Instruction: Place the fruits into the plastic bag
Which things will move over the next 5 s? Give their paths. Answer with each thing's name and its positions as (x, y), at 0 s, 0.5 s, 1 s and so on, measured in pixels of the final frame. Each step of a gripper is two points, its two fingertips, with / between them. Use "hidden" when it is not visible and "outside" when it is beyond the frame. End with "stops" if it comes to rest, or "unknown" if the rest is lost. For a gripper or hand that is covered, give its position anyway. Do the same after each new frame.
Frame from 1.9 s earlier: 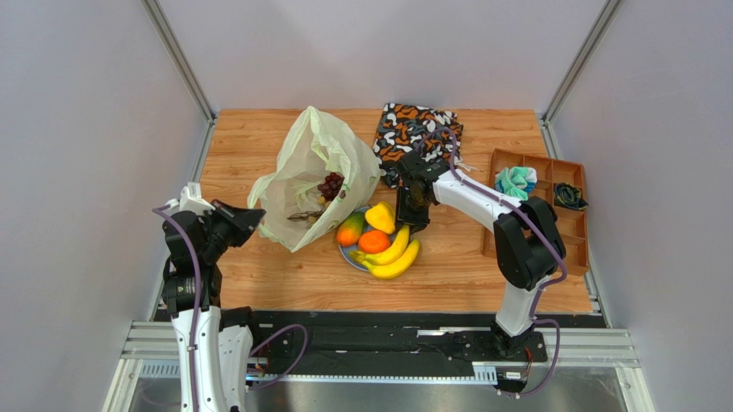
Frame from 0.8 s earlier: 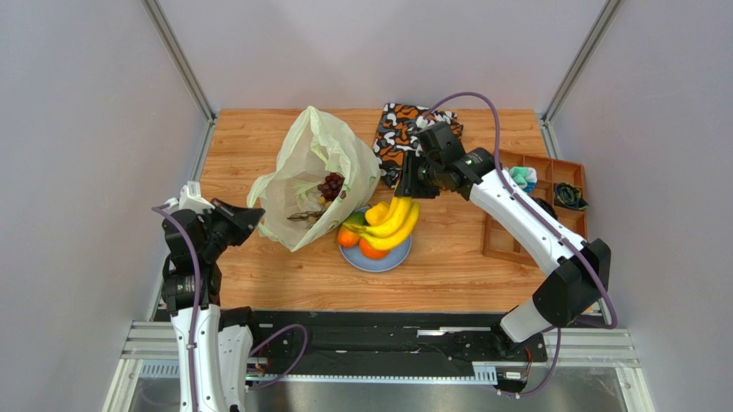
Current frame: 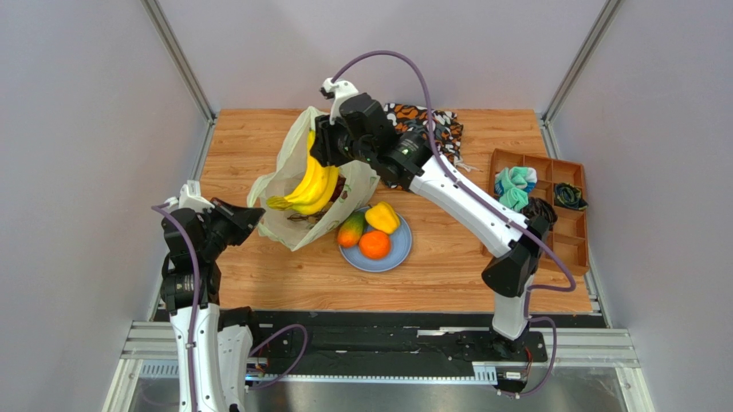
bunch of bananas: (309, 187) (308, 198) (310, 212) (317, 222) (318, 220) stops
robot's right gripper: (314, 151)/(324, 147) (311, 157)/(321, 152) (299, 184)/(308, 178) (309, 195)/(317, 189) (305, 200)/(323, 185) (303, 198)/(323, 181) (296, 195)/(315, 175) (371, 195)/(392, 186) (384, 215)/(403, 204) (379, 230)/(400, 216) (375, 227)/(397, 212)

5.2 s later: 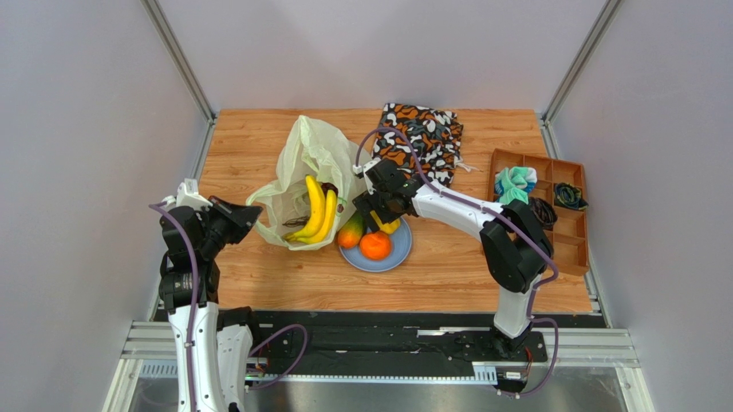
yellow bell pepper: (385, 220) (387, 216) (389, 213) (375, 193) (316, 177) (300, 211) (294, 209) (289, 212) (289, 209) stops
robot's right gripper: (371, 227)/(395, 211) (375, 224)/(395, 210) (378, 221)/(399, 207) (375, 198)/(399, 185) (295, 197)/(315, 176) (294, 224)/(313, 204) (285, 221)/(306, 205) (279, 218)/(303, 202) (280, 218)/(306, 200) (321, 184)/(349, 164) (345, 175)/(367, 159)

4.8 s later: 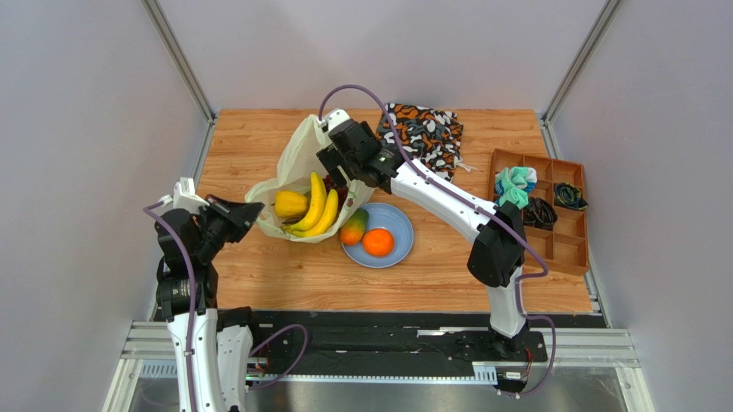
bunch of bananas: (315, 211) (314, 206) (285, 222) (278, 231) (276, 232) (272, 232) stops
yellow bell pepper: (291, 204) (290, 204) (280, 224) (281, 238) (282, 240) stops
pale green plastic bag: (313, 181) (310, 182) (294, 201) (288, 212) stops
dark red grapes: (334, 189) (332, 187) hidden (297, 223) (297, 223) (298, 224) stops
robot's left gripper: (261, 204)/(261, 204) (255, 198)/(255, 198) (233, 171)/(233, 171) (242, 188)/(242, 188) (243, 192)/(243, 192) (246, 199)/(246, 199) (248, 203)/(248, 203) stops
robot's right gripper: (341, 173)/(368, 154) (349, 164)/(349, 164) (333, 139)/(333, 139) (322, 164)/(332, 160) (315, 165)/(341, 152) (361, 200)/(388, 185) (375, 232)/(401, 219) (368, 241)/(393, 228) (364, 252)/(388, 238) (366, 250)/(386, 237) (371, 245)/(392, 231)

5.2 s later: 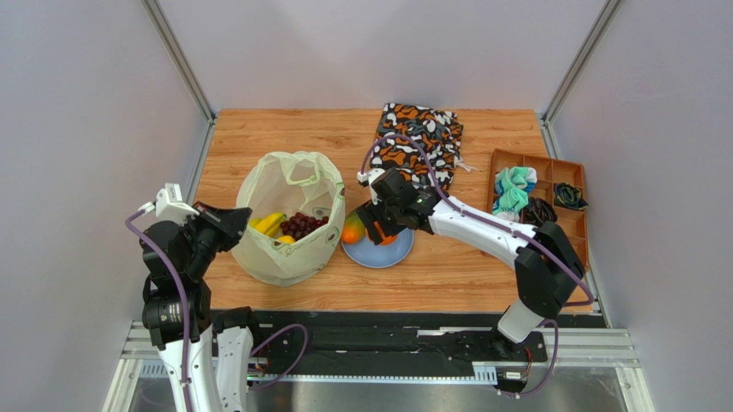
orange: (383, 231) (350, 191) (304, 211) (309, 217) (309, 216) (314, 225) (317, 233) stops
robot's right gripper: (372, 237)/(393, 223) (341, 194)/(364, 179) (298, 221)/(317, 198) (303, 223)/(322, 201) (302, 223)/(321, 201) (303, 226)/(323, 203) (301, 229)/(322, 203) (301, 211)/(325, 186) (381, 176)/(407, 179) (366, 206)/(387, 218) (358, 220)/(379, 233)

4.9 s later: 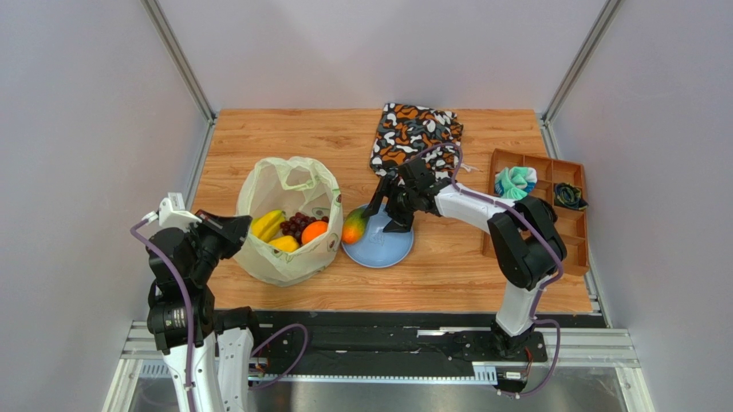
green and orange mango: (355, 227) (355, 227) (362, 229) (359, 219) (341, 171) (292, 213) (296, 230) (295, 241) (294, 246) stops
robot's left gripper: (249, 216)/(249, 216) (249, 217)/(249, 217) (249, 216)/(249, 216) (249, 217)/(249, 217) (249, 217)/(249, 217) (248, 217)/(248, 217) (249, 218)/(249, 218) (251, 221)/(251, 221) (255, 223)/(255, 223) (259, 227)/(259, 227) (259, 228)/(259, 228)
robot's right gripper: (362, 217)/(382, 230) (351, 223)/(371, 235) (352, 223)/(367, 233) (355, 219)/(370, 228) (330, 176)/(349, 175) (285, 226)/(301, 210) (294, 242)/(308, 224) (284, 241)/(305, 213) (280, 226)/(300, 198) (278, 212)/(298, 184) (284, 196)/(294, 183)

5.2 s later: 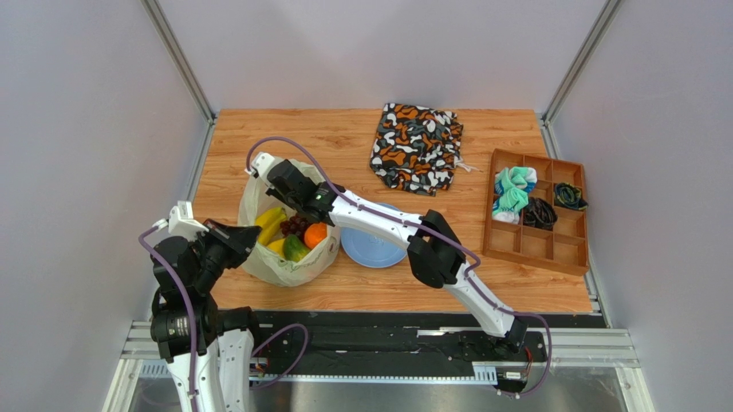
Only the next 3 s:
bunch of bananas: (270, 228) (271, 221) (276, 207) stops
yellow bell pepper: (279, 248) hidden hidden hidden (279, 221) stops
orange: (316, 235) (305, 215) hidden hidden hidden hidden hidden
green and orange mango: (294, 248) (285, 223) hidden hidden hidden hidden hidden
pale green plastic bag: (289, 222) (282, 199) (301, 197) (301, 198) (297, 198) stops
robot's left gripper: (259, 226)/(259, 226) (233, 177)/(233, 177) (225, 173)/(225, 173) (222, 181)/(232, 174) (202, 191)/(230, 173) (184, 222)/(216, 204) (190, 229)/(223, 212)
robot's right gripper: (291, 188)/(292, 187) (289, 117)/(289, 117) (309, 114)/(309, 114) (305, 145)/(314, 141) (306, 133)/(336, 120) (372, 143)/(409, 132) (428, 176)/(467, 174)

